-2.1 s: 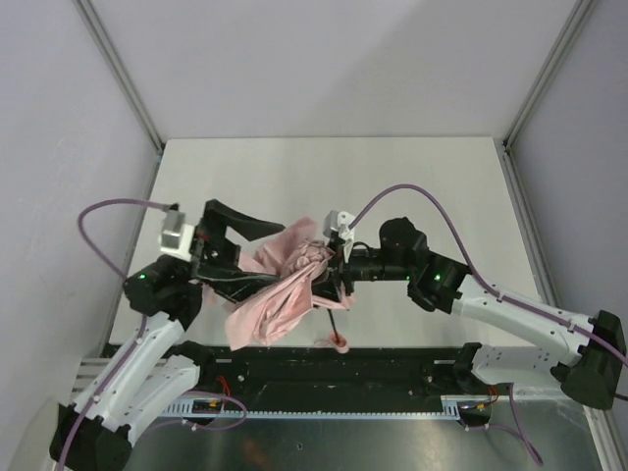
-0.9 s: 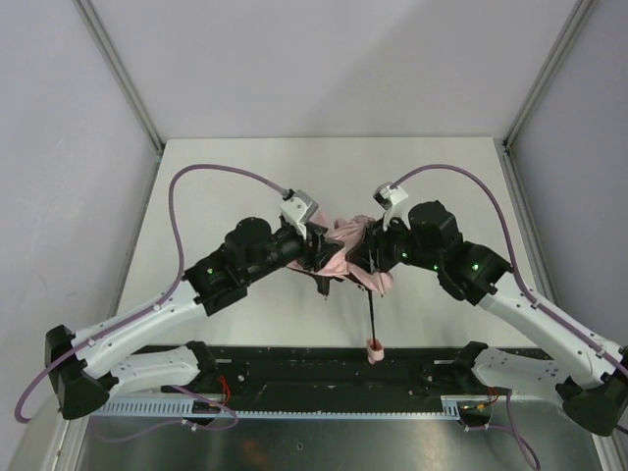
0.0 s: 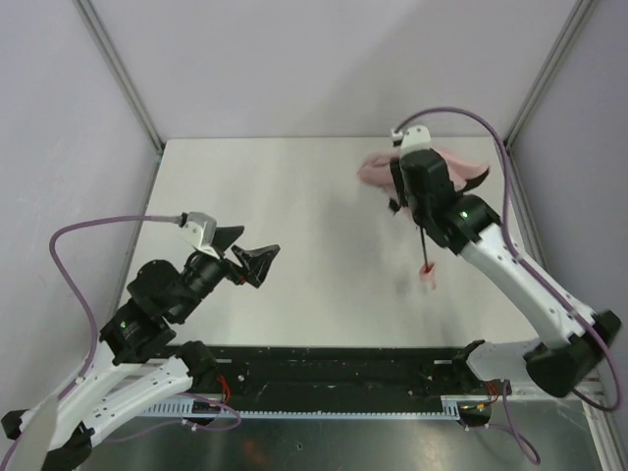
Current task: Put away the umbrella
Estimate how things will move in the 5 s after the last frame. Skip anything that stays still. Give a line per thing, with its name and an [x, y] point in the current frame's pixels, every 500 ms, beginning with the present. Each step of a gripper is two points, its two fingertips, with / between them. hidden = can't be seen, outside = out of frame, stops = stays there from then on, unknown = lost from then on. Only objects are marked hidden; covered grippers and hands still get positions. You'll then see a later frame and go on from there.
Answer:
pink and black folding umbrella: [422, 186] [390, 160] [350, 217] [346, 229] [343, 240] [341, 245] [340, 247] [338, 249] [338, 253] [336, 256] [333, 258]
robot's left gripper: [246, 227]/[279, 244] [235, 252]/[262, 265] [244, 264]/[267, 270] [262, 293]/[284, 285] [271, 298]/[284, 276] [275, 284]/[285, 263] [280, 266]/[288, 244] [290, 261]/[296, 240] [291, 252]/[293, 247] [294, 256]/[296, 250] [292, 262]/[295, 257]
robot's right gripper: [406, 182]/[420, 178] [364, 172]/[368, 163] [333, 250]/[334, 240] [326, 260]/[329, 250] [317, 265]/[321, 257] [303, 273]/[307, 267] [301, 275]/[304, 270] [300, 275]/[304, 269] [301, 273]/[304, 266] [318, 268]/[334, 257] [349, 271]/[367, 285]

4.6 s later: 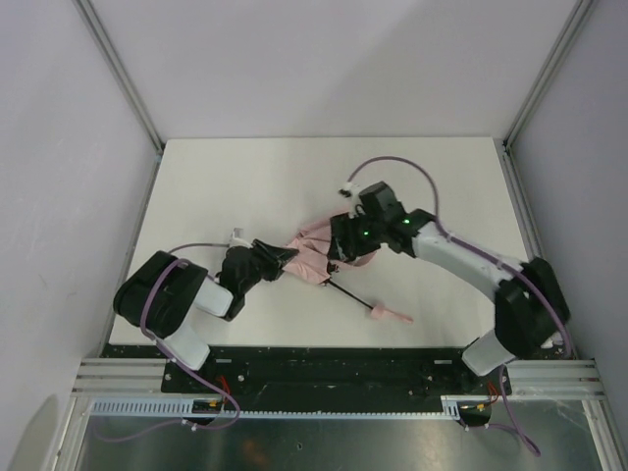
robot's right gripper: [329, 257]/[349, 250] [346, 265]/[360, 280] [347, 267]/[347, 267] [355, 232]/[355, 232] [348, 194]/[348, 194] [347, 188]/[347, 188] [339, 186]/[339, 186] [333, 181]/[333, 181] [349, 200]/[349, 200] [366, 200]/[366, 200] [367, 201]/[387, 207]

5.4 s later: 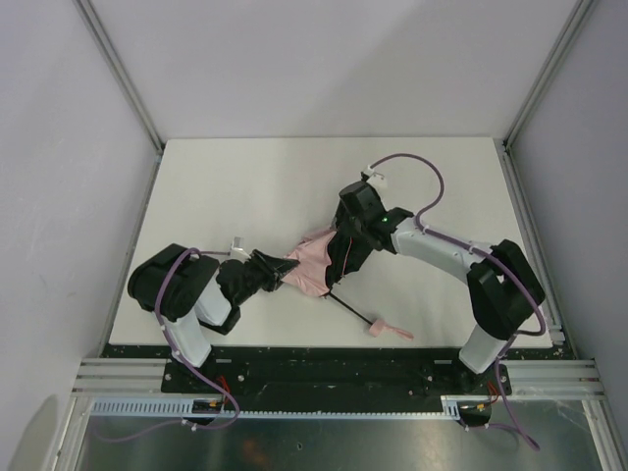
pink and black folding umbrella: [336, 258] [336, 259] [336, 259] [336, 258] [336, 257] [336, 257] [335, 256] [333, 254] [328, 252] stops
robot's left gripper: [296, 266]/[298, 261] [296, 266]/[298, 261] [296, 266]/[298, 261] [296, 266]/[298, 262] [296, 267]/[298, 262] [295, 268]/[297, 262] [297, 267]/[299, 260] [290, 264]/[293, 258] [263, 257]/[277, 234] [257, 266]/[268, 244] [271, 269]/[279, 245]
robot's right gripper: [335, 221]/[353, 227] [338, 235]/[345, 237] [341, 217]/[341, 217] [346, 225]/[347, 225] [361, 228]/[375, 224] [303, 282]/[314, 261] [302, 285]/[311, 264] [302, 269]/[305, 264] [291, 268]/[295, 263] [286, 264]/[290, 262] [283, 266]/[286, 265]

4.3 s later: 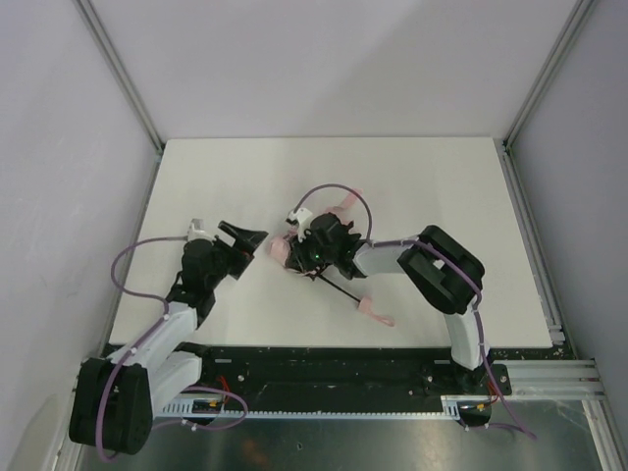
robot's left gripper: [252, 254]/[264, 233] [266, 269]/[275, 245] [276, 265]/[285, 240] [276, 262]/[285, 239] [280, 250]/[282, 245] [282, 253]/[282, 253] [283, 254]/[283, 254] [268, 267]/[278, 243] [257, 267]/[266, 240] [277, 261]/[288, 236] [288, 260]/[299, 235]
robot's right gripper: [288, 266]/[292, 262] [285, 265]/[287, 263] [283, 267]/[286, 265] [283, 266]/[286, 265] [285, 264]/[288, 263] [289, 271]/[305, 259] [290, 271]/[306, 259] [293, 262]/[309, 252] [297, 258]/[301, 255] [297, 264]/[301, 261] [303, 271]/[306, 269]

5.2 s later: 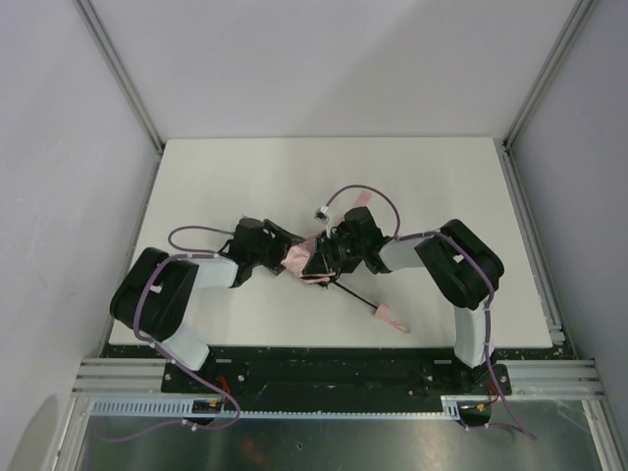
robot's left gripper: [293, 259]/[303, 240] [297, 255]/[301, 247] [291, 261]/[296, 253] [287, 263]/[291, 254] [279, 265]/[293, 242] [283, 261]/[297, 238] [294, 256]/[303, 241] [297, 257]/[302, 247] [295, 263]/[301, 252] [293, 266]/[299, 255] [290, 268]/[300, 252]
robot's right gripper: [303, 272]/[305, 270] [300, 277]/[311, 268] [300, 286]/[319, 259] [304, 271]/[308, 264] [302, 269]/[306, 263] [295, 266]/[300, 260] [294, 267]/[297, 264] [295, 270]/[302, 266] [296, 280]/[317, 254] [301, 271]/[311, 255] [300, 268]/[306, 260]

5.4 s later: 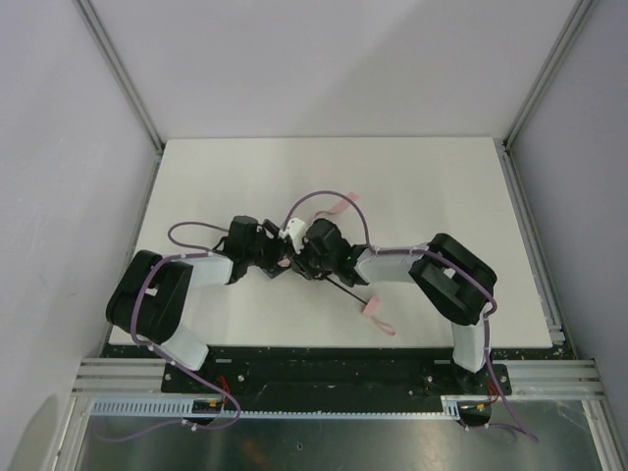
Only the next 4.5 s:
robot's right gripper: [295, 267]/[300, 259] [295, 267]/[299, 262] [297, 271]/[318, 252] [301, 276]/[314, 254] [305, 266]/[309, 259] [297, 264]/[303, 257] [296, 268]/[300, 265] stops

